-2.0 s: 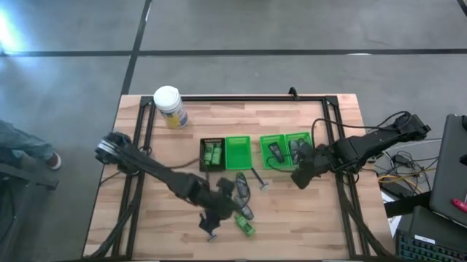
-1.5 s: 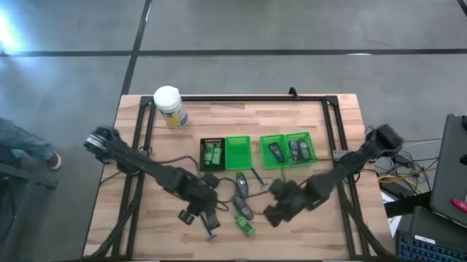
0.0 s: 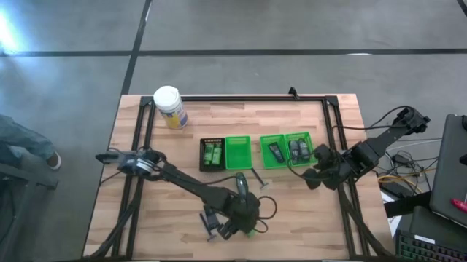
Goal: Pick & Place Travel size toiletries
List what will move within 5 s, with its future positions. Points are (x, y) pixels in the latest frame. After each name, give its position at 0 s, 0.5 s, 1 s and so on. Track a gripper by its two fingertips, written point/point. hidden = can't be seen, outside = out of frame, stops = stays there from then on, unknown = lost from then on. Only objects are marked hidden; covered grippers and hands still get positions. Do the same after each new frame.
small green bottle: (244, 225) (245, 225) (246, 214) (229, 170) (215, 147) (213, 149) stops
disposable razor: (207, 228) (207, 228) (207, 228) (207, 228) (207, 228) (207, 228) (207, 228) (207, 228) (207, 227) (213, 213) (240, 147)
robot's left gripper: (252, 219)/(243, 228) (249, 220)/(240, 230) (244, 220)/(240, 226) (232, 171)/(236, 178) (213, 151)/(219, 150) (206, 150)/(218, 151) (204, 212)/(196, 226) (208, 219)/(200, 229) (209, 223)/(204, 228) (204, 223)/(204, 224) (241, 148)/(241, 148)

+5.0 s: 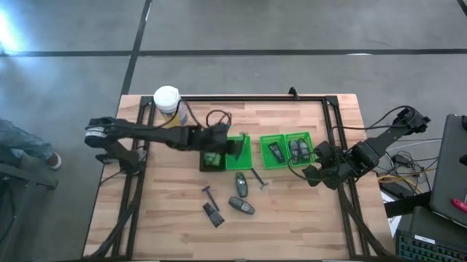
disposable razor: (209, 197) (209, 197) (209, 197) (209, 197) hidden (243, 142) (240, 149) (240, 154) stops
robot's left gripper: (241, 148)/(241, 148) (237, 151)/(242, 151) (212, 188)/(206, 196) (213, 194)/(208, 199) (213, 194)/(210, 197) (230, 167)/(230, 168) (235, 147)/(240, 148) (230, 155)/(235, 161) (206, 159)/(211, 167) (203, 159)/(208, 168) (202, 159)/(206, 168)
robot's right gripper: (303, 171)/(315, 162) (303, 171)/(315, 162) (303, 171)/(315, 161) (303, 171)/(315, 162) (303, 171)/(315, 162) (303, 171)/(315, 162) (298, 173)/(309, 164) (272, 182)/(284, 173) (256, 182)/(266, 175) (252, 182)/(260, 177) (258, 181)/(259, 179)

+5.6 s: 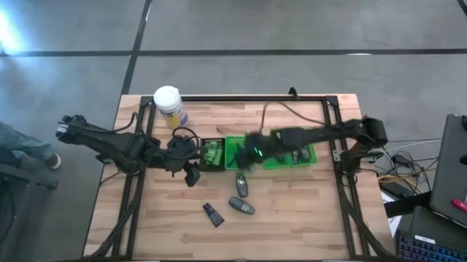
disposable razor: (247, 162) (241, 157) stops
dark toiletry tube: (214, 215) (214, 215) (214, 215) (214, 215) (214, 215) (220, 209) (234, 192) (249, 175) (258, 166) (259, 165) (263, 159)
robot's left gripper: (202, 156)/(206, 165) (199, 162)/(203, 172) (204, 209)/(196, 218) (213, 208)/(206, 218) (211, 205)/(204, 213) (209, 207)/(205, 212) (225, 179)/(225, 185) (242, 161)/(243, 167) (254, 160)/(254, 167) (253, 160)/(254, 168) (239, 156)/(242, 166)
robot's right gripper: (246, 164)/(246, 164) (237, 155)/(244, 154) (259, 166)/(269, 158) (269, 177)/(281, 166) (273, 177)/(285, 165) (274, 175)/(286, 163) (274, 174)/(285, 168) (265, 168)/(272, 165) (261, 168)/(267, 165) (263, 165)/(265, 165) (271, 157)/(271, 157)

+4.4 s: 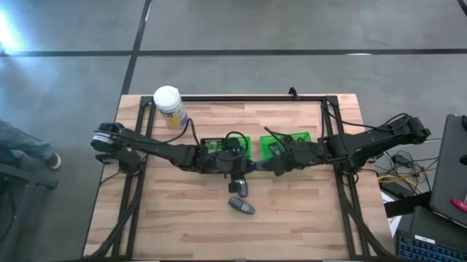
dark toiletry tube: (258, 166) (263, 159) hidden hidden (273, 153) stops
small gray bottle: (242, 205) (242, 205) (242, 205) (242, 205) (242, 205) (242, 205) (239, 199) (236, 194) (234, 177) (237, 159) (252, 165)
robot's left gripper: (253, 160)/(254, 168) (245, 160)/(246, 169) (225, 157)/(229, 169) (216, 154)/(220, 166) (226, 174)/(224, 187) (237, 197)/(231, 209) (241, 200)/(235, 212) (239, 198)/(236, 208) (221, 161)/(229, 163) (232, 163)/(235, 172) (250, 158)/(252, 171)
robot's right gripper: (263, 166)/(265, 165) (269, 160)/(269, 160) (285, 145)/(285, 145) (275, 147)/(275, 147) (270, 157)/(277, 148) (280, 162)/(291, 148) (283, 164)/(294, 150) (284, 163)/(296, 149) (292, 152)/(306, 143) (283, 167)/(295, 156) (266, 163)/(273, 160)

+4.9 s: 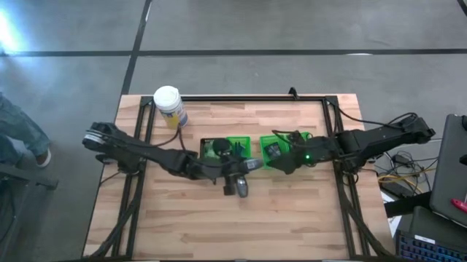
small gray bottle: (249, 165) (263, 162) (262, 165) (276, 162) (294, 153) (300, 149) (301, 148) stops
robot's left gripper: (246, 159)/(248, 171) (260, 157)/(262, 170) (261, 159)/(263, 172) (258, 157)/(261, 171) (237, 167)/(240, 180) (236, 165)/(239, 178) (230, 170)/(232, 183) (244, 188)/(236, 197) (248, 183)/(239, 191) (244, 191)/(236, 200) (240, 185)/(234, 196)
robot's right gripper: (267, 164)/(274, 160) (264, 165)/(271, 161) (264, 166)/(268, 164) (267, 166)/(269, 165) (307, 149)/(311, 147) (307, 145)/(313, 143) (301, 151)/(312, 146) (294, 157)/(305, 146) (293, 161)/(305, 151) (291, 165)/(302, 156) (286, 168)/(297, 158)

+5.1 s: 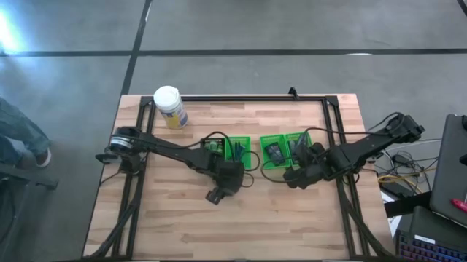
small gray bottle: hidden (226, 186) (224, 188) (233, 180) (243, 171) (252, 163) (262, 161) (273, 158) (289, 155) (297, 153) (300, 152)
robot's left gripper: (237, 184)/(231, 195) (228, 180)/(221, 192) (222, 182)/(217, 190) (232, 173)/(229, 183) (243, 157)/(243, 168) (247, 158)/(247, 168) (250, 159)/(250, 170) (251, 161)/(251, 172) (239, 151)/(241, 168) stops
robot's right gripper: (286, 168)/(297, 158) (277, 171)/(288, 161) (259, 186)/(269, 176) (266, 184)/(275, 176) (261, 171)/(270, 165) (255, 166)/(265, 163) (251, 168)/(260, 165) (253, 167)/(258, 166) (291, 155)/(299, 154) (298, 147)/(306, 147) (293, 155)/(302, 155)

